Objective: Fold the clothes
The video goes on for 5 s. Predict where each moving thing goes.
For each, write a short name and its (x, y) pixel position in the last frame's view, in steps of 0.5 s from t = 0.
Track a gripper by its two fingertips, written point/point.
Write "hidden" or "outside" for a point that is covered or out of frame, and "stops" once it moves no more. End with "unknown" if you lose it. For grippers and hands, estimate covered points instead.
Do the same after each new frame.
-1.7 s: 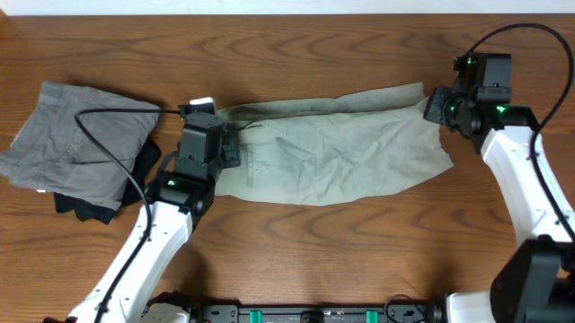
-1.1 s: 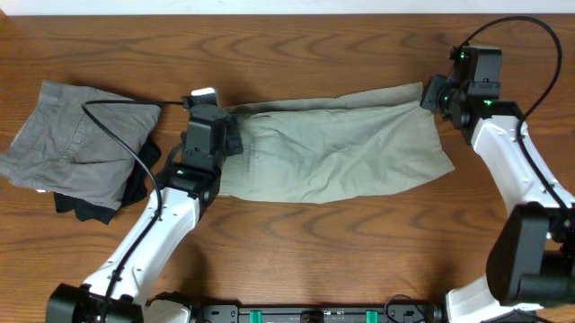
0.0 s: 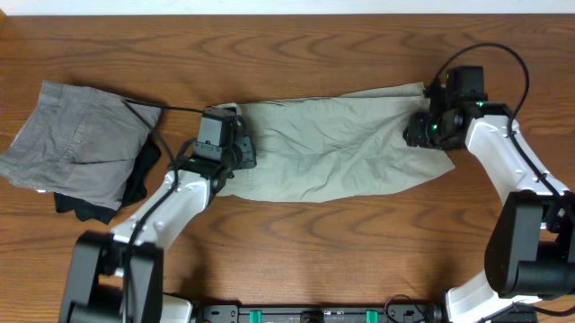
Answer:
khaki green shorts: (332, 147) (332, 148) (332, 150) (332, 153) (334, 153) (334, 153) (343, 158) (352, 170) (354, 173) stops
robot's left gripper: (244, 144)/(245, 143) (243, 156)/(244, 156) (240, 160)/(241, 160) (231, 157)/(238, 156) (226, 139)/(239, 138) (229, 150)/(241, 149) (231, 157)/(243, 156) (237, 165)/(249, 164) (207, 150)/(236, 147) (211, 168)/(238, 164) (244, 174)/(252, 172)
robot's right gripper: (405, 135)/(423, 138) (407, 169)/(425, 173) (441, 181)/(455, 191) (438, 173)/(455, 184) (419, 118)/(436, 120) (391, 126)/(412, 126) (413, 136)/(432, 141) (437, 155)/(449, 163) stops

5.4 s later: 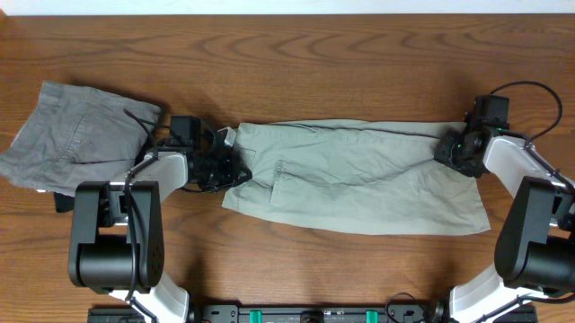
khaki green shorts: (358, 176) (341, 170) (325, 164) (317, 162) (311, 159) (310, 158) (310, 157) (310, 157) (313, 159) (317, 161) (318, 167)
robot's left gripper: (250, 176)/(251, 176) (229, 162)/(230, 162) (222, 147)/(222, 147) (220, 141)/(220, 141) (229, 131)/(230, 131) (236, 126)/(237, 126) (236, 126)/(237, 126) (253, 123)/(254, 123) (289, 133)/(290, 133) (316, 127)/(317, 128) (329, 141)/(333, 142)
robot's right gripper: (439, 157)/(454, 165) (420, 147)/(435, 152) (342, 160)/(353, 156) (303, 174)/(312, 170) (272, 182)/(280, 179) (258, 183)/(267, 179) (276, 174)/(286, 171) (380, 151)/(391, 153) (377, 154)/(387, 155) (360, 156)/(370, 156) (354, 158)/(364, 158)

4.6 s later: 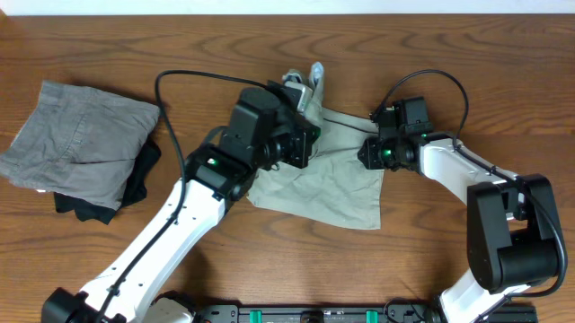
khaki green shorts: (318, 161) (319, 168) (321, 172) (332, 167) (333, 167) (334, 167) (334, 167) (338, 167) (340, 167) (343, 168) (320, 153)
robot's left gripper: (320, 130)/(321, 131) (333, 145)/(338, 146) (336, 150)/(346, 155) (299, 149)/(311, 153) (296, 168)/(307, 171) (292, 185)/(302, 188) (292, 179)/(302, 182) (280, 184)/(306, 179) (276, 204)/(302, 188) (289, 205)/(312, 192) (270, 168)/(272, 167)
robot's right gripper: (358, 157)/(368, 156) (354, 158)/(364, 158) (355, 159)/(367, 159) (397, 143)/(420, 145) (389, 153)/(402, 153) (382, 163)/(394, 163) (382, 157)/(398, 157) (386, 118)/(407, 114) (377, 129)/(398, 125) (376, 135)/(397, 131) (377, 144)/(397, 140)

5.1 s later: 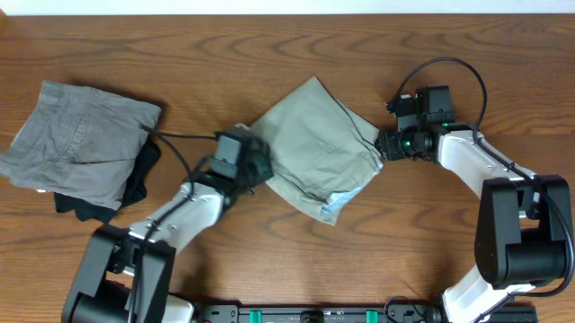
khaki green shorts: (314, 149) (314, 149) (319, 148) (304, 154) (163, 104) (93, 114) (75, 126) (72, 129) (72, 129) (72, 136) (70, 136)
robot's left gripper: (258, 163)/(271, 158) (254, 186)/(282, 174) (277, 170)/(299, 159) (261, 164)/(262, 163) (155, 93)/(156, 92) (47, 112)/(49, 111) (30, 143)/(32, 140) (4, 172)/(17, 140) (29, 160)/(36, 140) (65, 203)/(73, 177) (66, 187)/(76, 158)
robot's right gripper: (377, 144)/(397, 141) (377, 146)/(396, 143) (377, 149)/(397, 145) (379, 161)/(397, 158) (380, 168)/(397, 165) stops

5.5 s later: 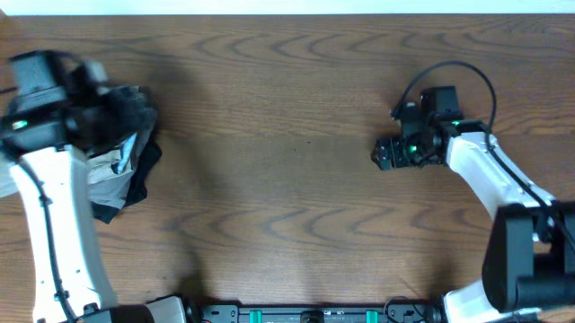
robot's left gripper: (132, 122)/(159, 105) (214, 97)/(260, 104) (208, 127)/(253, 132) (197, 159)/(243, 168) (199, 171)/(244, 180) stops
robot's right gripper: (372, 154)/(405, 150) (373, 136)/(410, 130) (387, 141)/(429, 140) (402, 177)/(448, 178) (406, 191)/(451, 192) (406, 194)/(452, 195) (405, 196)/(453, 189) (405, 184)/(455, 173) stops

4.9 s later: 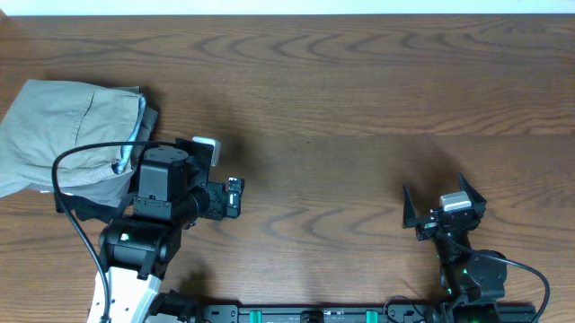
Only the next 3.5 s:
robot's left gripper: (200, 173)/(244, 182) (193, 171)/(239, 182) (170, 196)/(217, 201) (154, 181)/(203, 183) (151, 176)/(202, 178) (155, 180)/(205, 183) stops

